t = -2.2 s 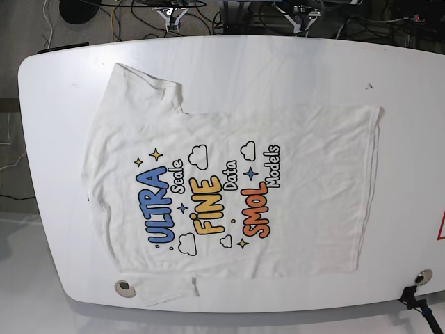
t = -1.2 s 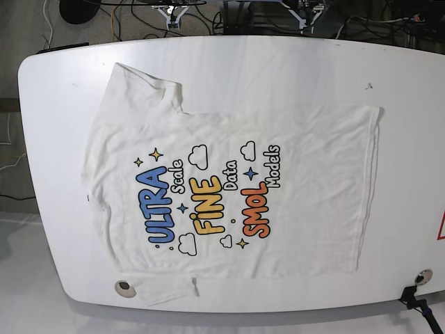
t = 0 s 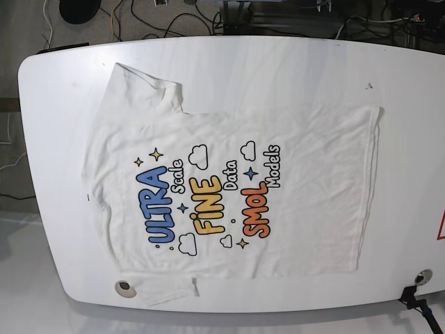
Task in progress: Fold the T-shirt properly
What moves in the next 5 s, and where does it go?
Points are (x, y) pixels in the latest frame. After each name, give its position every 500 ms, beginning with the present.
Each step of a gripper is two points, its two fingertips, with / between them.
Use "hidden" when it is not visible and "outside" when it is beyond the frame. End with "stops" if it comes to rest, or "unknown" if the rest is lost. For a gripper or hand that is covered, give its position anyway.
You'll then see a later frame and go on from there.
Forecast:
robot's left gripper: outside outside outside (344, 31)/(343, 31) (356, 83)/(355, 83) (363, 105)/(356, 103) (364, 109)/(352, 106) (367, 122)/(351, 119) (366, 122)/(350, 119) (363, 118)/(347, 115) (363, 118)/(347, 115)
robot's right gripper: outside outside outside (77, 41)/(77, 41) (74, 91)/(73, 91) (71, 110)/(67, 110) (63, 109)/(56, 110) (68, 109)/(58, 108) (78, 110)/(68, 108) (101, 114)/(92, 112) (115, 120)/(106, 120)

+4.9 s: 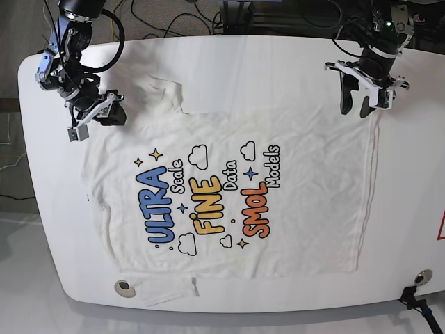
white printed T-shirt: (222, 189) (222, 189) (222, 188) (219, 186) (215, 182) stops
robot's left gripper: (362, 118)/(347, 115) (362, 117)/(346, 114) (362, 116)/(346, 113) (362, 117)/(346, 114) (359, 116)/(343, 113) (360, 113)/(345, 110) (360, 114)/(345, 111) (361, 121)/(345, 118) (363, 123)/(347, 120) (363, 123)/(347, 119) (381, 126)/(366, 124)
robot's right gripper: (120, 125)/(113, 124) (116, 125)/(108, 124) (123, 126)/(115, 125) (113, 120)/(109, 119) (102, 122)/(101, 122) (106, 117)/(105, 117) (104, 115)/(85, 117) (95, 95)/(78, 92) (113, 87)/(96, 85) (127, 92)/(110, 91) (119, 88)/(118, 88)

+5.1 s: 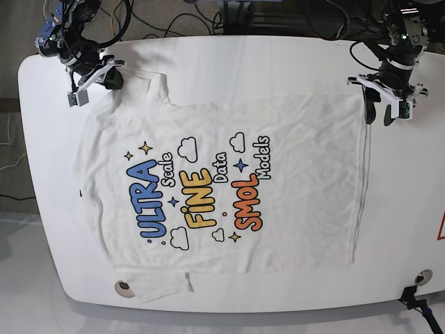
white printed T-shirt: (213, 180) (213, 180) (213, 180) (213, 180) (213, 180) (213, 176) (210, 157) (210, 149) (213, 155) (217, 170) (218, 174)
robot's left gripper: (386, 127)/(370, 125) (386, 118)/(363, 120) (385, 106)/(363, 110) (375, 110)/(354, 115) (358, 115)/(342, 118) (350, 119)/(350, 120) (350, 84)/(349, 84) (354, 67)/(353, 67) (353, 126)/(352, 126) (358, 153)/(357, 153) (361, 167)/(360, 167)
robot's right gripper: (119, 88)/(118, 88) (119, 88)/(118, 88) (119, 87)/(118, 87) (119, 87)/(118, 87) (119, 87)/(118, 87) (119, 87)/(118, 87) (109, 61)/(108, 61) (109, 43)/(107, 43) (103, 93)/(102, 94) (101, 130)/(101, 130) (102, 159)/(101, 159)

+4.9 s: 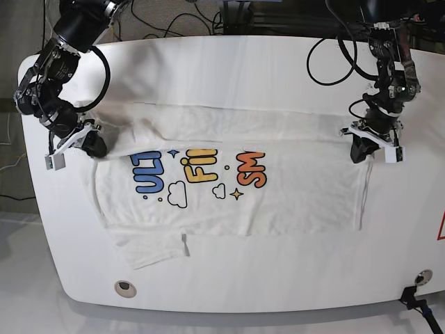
white printed T-shirt: (218, 174) (218, 175) (220, 176) (220, 176) (220, 176) (219, 175) (217, 174) (217, 174) (222, 166) (225, 129) (226, 125)
robot's left gripper: (360, 165)/(359, 165) (361, 173)/(360, 173) (385, 178)/(359, 179) (389, 162)/(363, 160) (387, 153)/(366, 151) (389, 143)/(370, 141) (387, 143)/(369, 142) (377, 138)/(359, 136) (368, 120)/(367, 120) (371, 80)/(370, 80) (371, 74)/(370, 74)
robot's right gripper: (103, 153)/(102, 153) (106, 152)/(105, 152) (90, 154)/(68, 152) (89, 131)/(59, 134) (97, 122)/(68, 124) (92, 119)/(79, 119) (89, 119)/(82, 119) (92, 119)/(85, 119) (90, 115)/(88, 115) (89, 77)/(87, 77) (89, 72)/(85, 73)

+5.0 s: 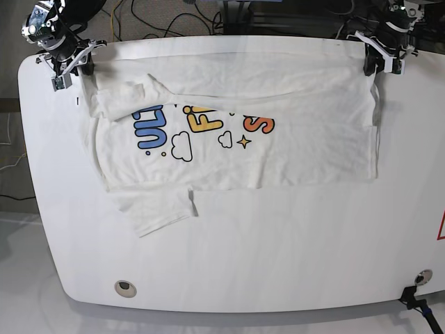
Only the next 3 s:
robot's left gripper: (371, 74)/(370, 74) (391, 89)/(378, 85) (395, 112)/(381, 109) (395, 112)/(381, 109) (392, 110)/(379, 106) (392, 115)/(378, 111) (391, 114)/(377, 111)
robot's right gripper: (89, 72)/(85, 73) (90, 72)/(75, 75) (88, 96)/(73, 100) (89, 83)/(89, 83) (88, 86)/(88, 86) (86, 96)/(86, 96) (82, 104)/(82, 104)

